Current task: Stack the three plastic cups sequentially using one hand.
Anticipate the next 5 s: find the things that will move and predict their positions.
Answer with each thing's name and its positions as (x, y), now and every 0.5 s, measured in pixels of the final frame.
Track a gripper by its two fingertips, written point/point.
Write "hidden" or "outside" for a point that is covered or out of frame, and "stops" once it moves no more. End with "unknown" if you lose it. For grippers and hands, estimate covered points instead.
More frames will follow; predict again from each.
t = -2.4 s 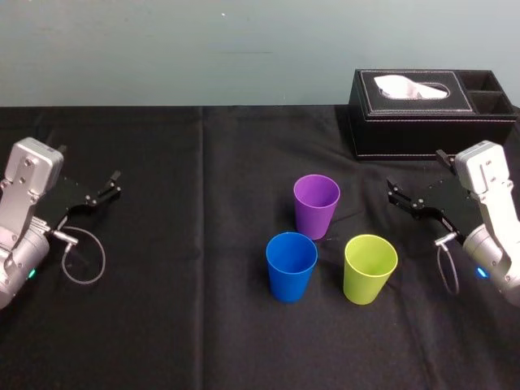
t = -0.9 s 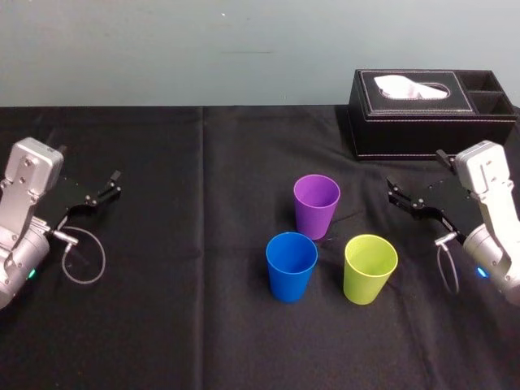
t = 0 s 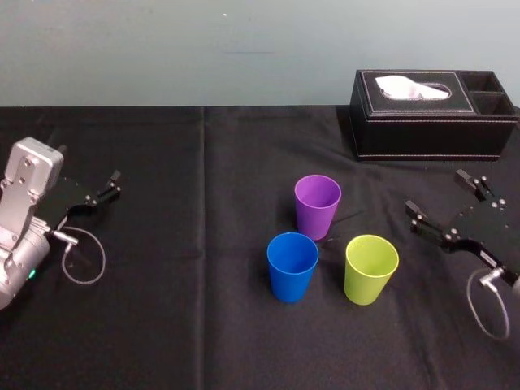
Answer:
lime green plastic cup: (369, 269) (369, 269) (369, 269) (369, 269) (369, 269) (369, 269) (369, 268) (369, 258) (371, 231) (372, 204) (366, 184)
robot's right gripper: (408, 203)/(454, 176) (414, 250)/(454, 216) (397, 305)/(430, 266) (376, 310)/(407, 272) (364, 298)/(395, 261) (348, 283)/(379, 247) (348, 280)/(376, 248) (351, 277)/(374, 250) (351, 276)/(374, 250) (361, 230)/(388, 202) (342, 182)/(370, 156)

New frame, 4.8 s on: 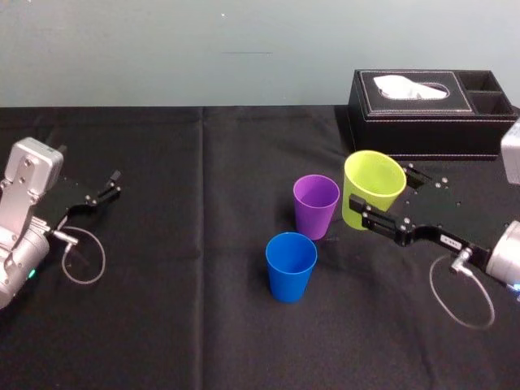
lime green plastic cup: (373, 188) (355, 178) (337, 168) (324, 167) (321, 181) (317, 195) (316, 201) stops
robot's right gripper: (351, 198)/(379, 171) (332, 167)/(359, 143) (315, 164)/(341, 140) (306, 173)/(331, 150) (305, 178)/(330, 156) (303, 181)/(334, 152) (303, 181)/(336, 151) (314, 219)/(347, 183) (324, 271)/(355, 232) (320, 297)/(349, 257) (301, 292)/(329, 254)

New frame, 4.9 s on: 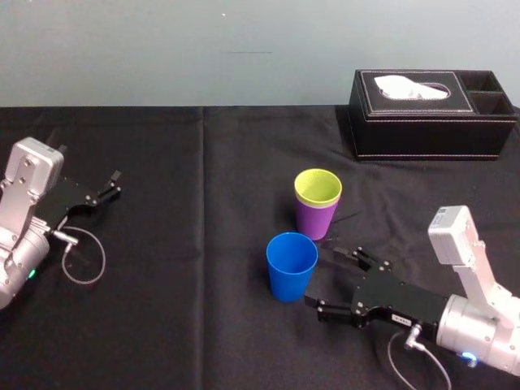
blue plastic cup: (291, 266) (291, 266) (291, 266) (291, 266) (290, 268) (292, 267) (306, 254) (336, 219) (344, 179) (334, 160) (330, 160)
robot's right gripper: (304, 294)/(332, 256) (292, 288)/(319, 250) (273, 284)/(300, 246) (271, 280)/(296, 245) (273, 276)/(293, 248) (274, 276)/(293, 248) (287, 264)/(308, 236) (317, 231)/(342, 201) (325, 183)/(351, 156) (312, 164)/(337, 139) (312, 162)/(336, 140)

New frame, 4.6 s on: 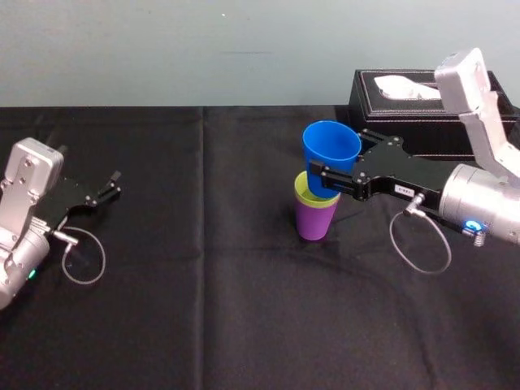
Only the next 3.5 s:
blue plastic cup: (331, 158) (330, 161) (329, 164) (326, 168) (323, 171) (321, 180) (319, 190) (318, 196)
robot's right gripper: (311, 163)/(336, 139) (311, 161)/(336, 140) (310, 167)/(335, 146) (309, 170)/(333, 149) (306, 175)/(329, 154) (303, 178)/(334, 150) (306, 176)/(338, 148) (373, 162)/(413, 135)

